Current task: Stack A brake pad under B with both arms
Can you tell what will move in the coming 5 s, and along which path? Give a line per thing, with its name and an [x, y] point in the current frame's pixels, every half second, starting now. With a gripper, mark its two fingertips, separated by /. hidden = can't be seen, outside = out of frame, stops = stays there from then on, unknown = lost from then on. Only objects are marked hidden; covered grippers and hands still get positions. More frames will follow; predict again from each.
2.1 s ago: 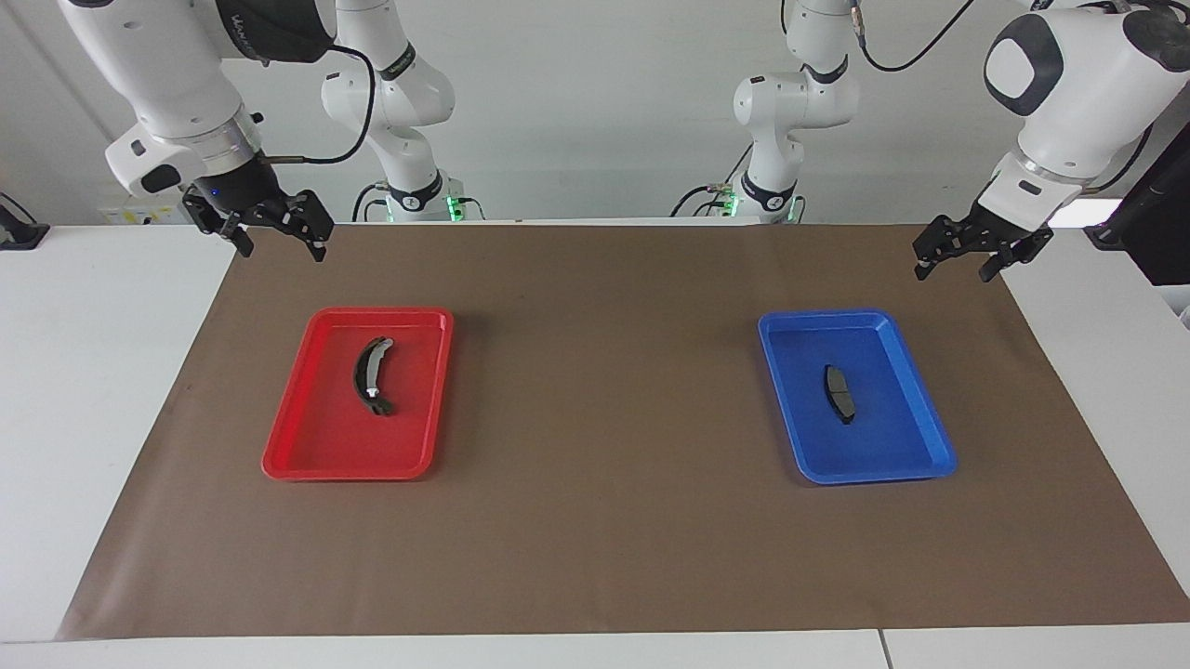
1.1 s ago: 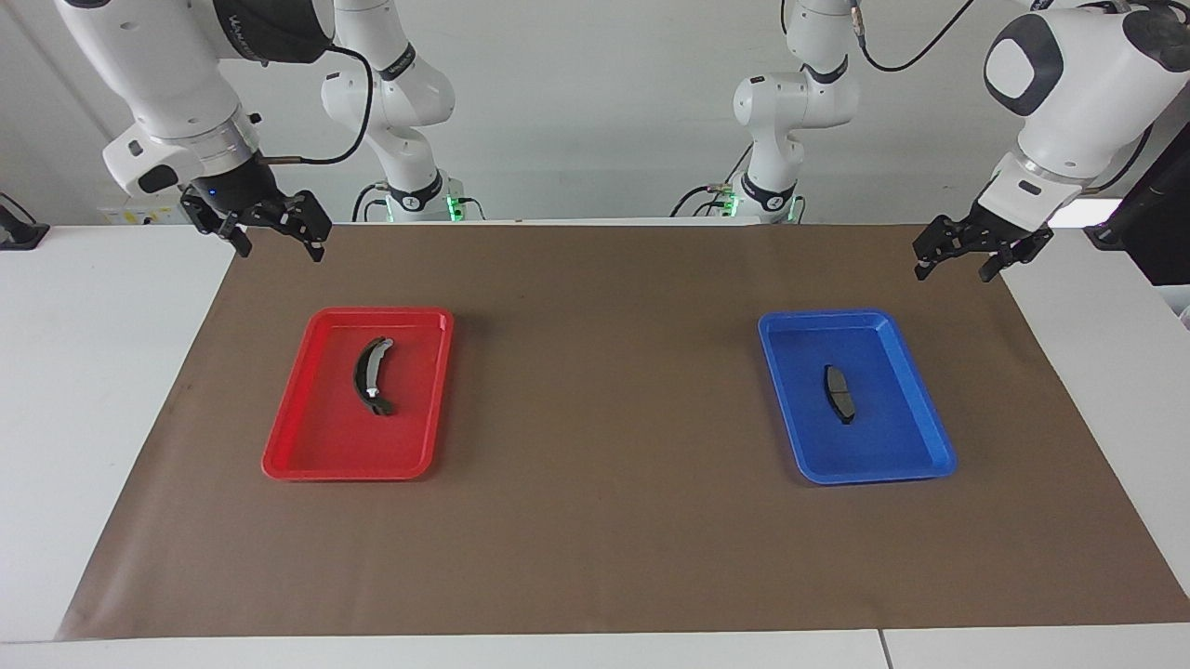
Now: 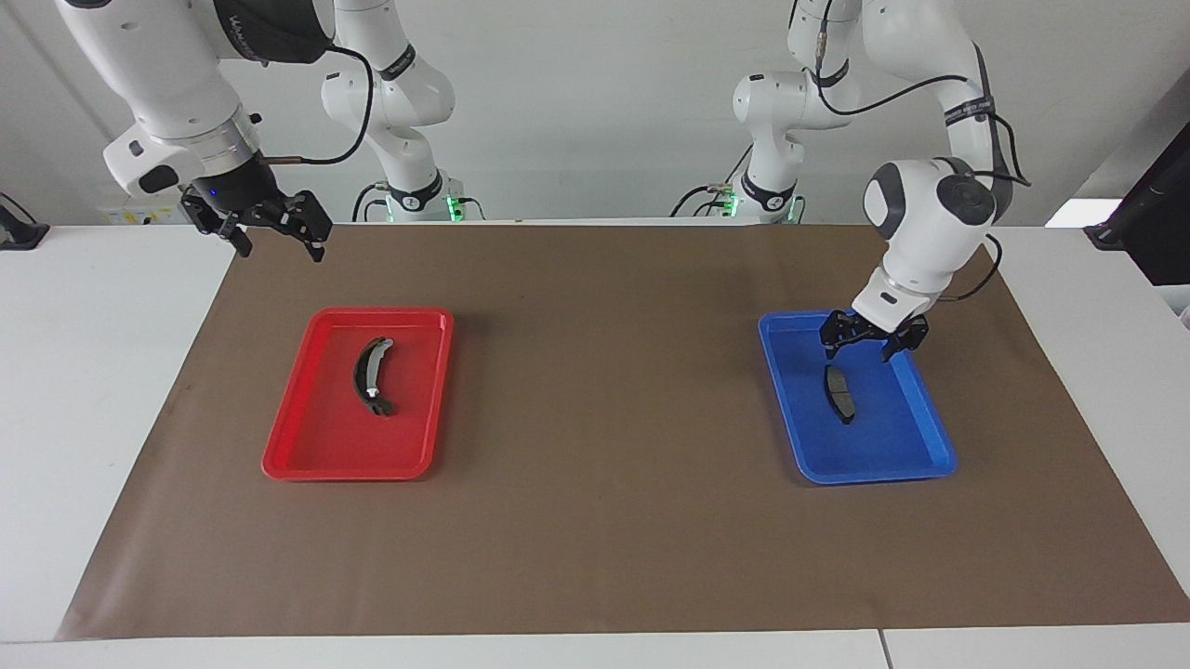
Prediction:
small flat brake pad: [839, 392] [839, 392] [839, 392] [839, 372] [700, 370] [604, 377] stops
robot's left gripper: [835, 356]/[885, 358] [820, 388]/[866, 389] [829, 391]/[850, 390] [831, 366]/[853, 365] [689, 368]/[710, 368] [593, 377]/[613, 378] [593, 372]/[643, 373] [736, 343]/[789, 342] [876, 308]/[931, 307] [950, 263]/[1012, 263] [935, 269]/[996, 269]
robot's right gripper: [248, 251]/[315, 255] [248, 251]/[315, 255] [248, 251]/[315, 255] [248, 251]/[315, 255] [248, 251]/[315, 255] [248, 251]/[315, 255] [248, 251]/[315, 255] [251, 262]/[318, 265] [301, 329]/[359, 325] [321, 370]/[373, 363] [335, 383]/[386, 375]

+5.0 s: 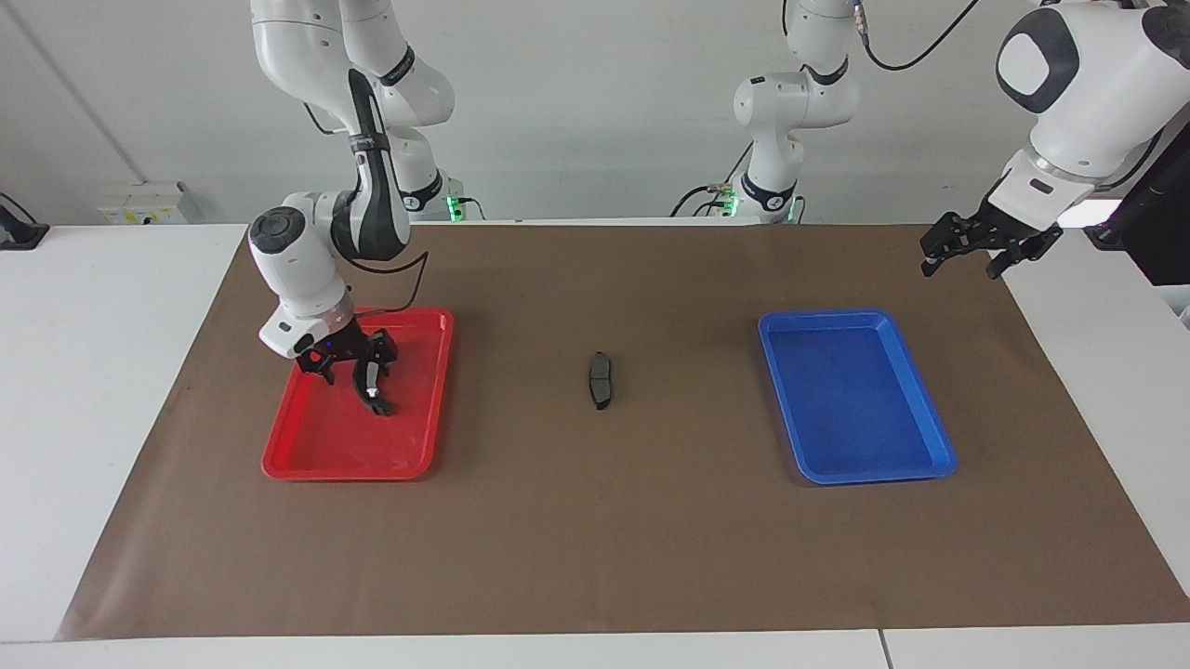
curved brake shoe: [372, 375] [372, 375] [371, 375] [387, 373] [482, 371] [556, 382] [588, 375] stops
robot's right gripper: [333, 381]/[384, 374] [347, 387]/[391, 380] [358, 386]/[381, 382] [361, 383]/[385, 380] [475, 376]/[499, 374] [538, 392]/[561, 391] [568, 383]/[590, 381] [573, 381]/[595, 380] [578, 381]/[599, 379] [576, 382]/[597, 380] [565, 381]/[612, 377]

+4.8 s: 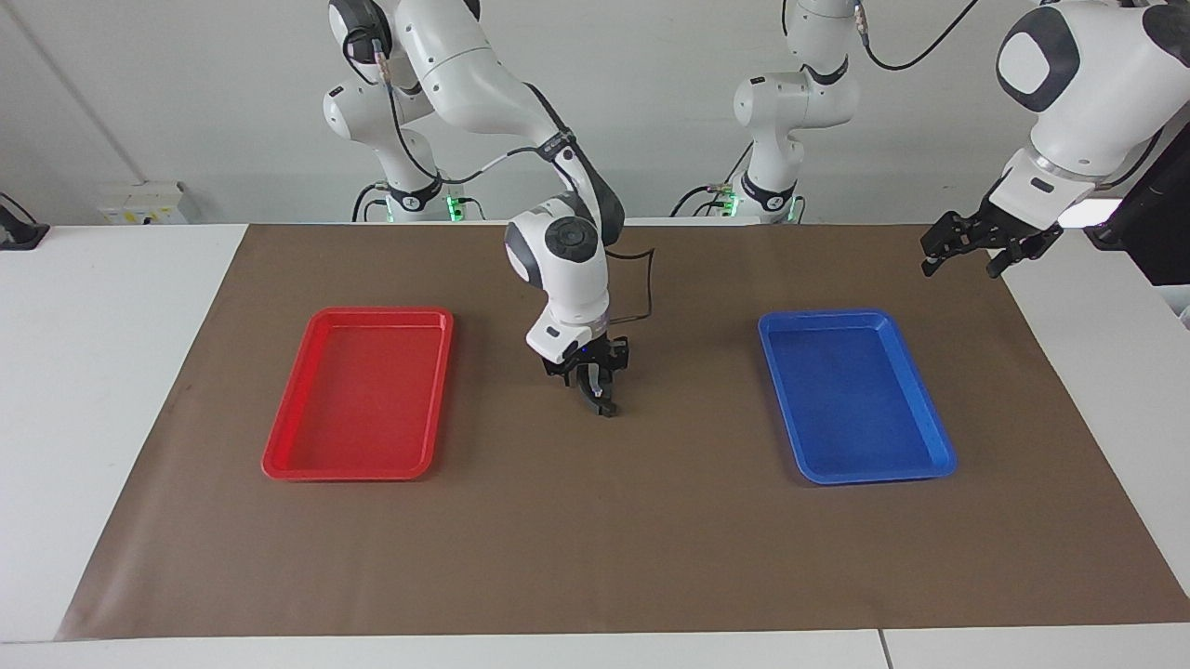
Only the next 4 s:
robot's right gripper: [570, 383]/[607, 380] [544, 377]/[596, 375] [397, 358]/[456, 361] [304, 300]/[363, 309] [247, 249]/[307, 259] [240, 251]/[305, 257] [247, 253]/[314, 258] stops

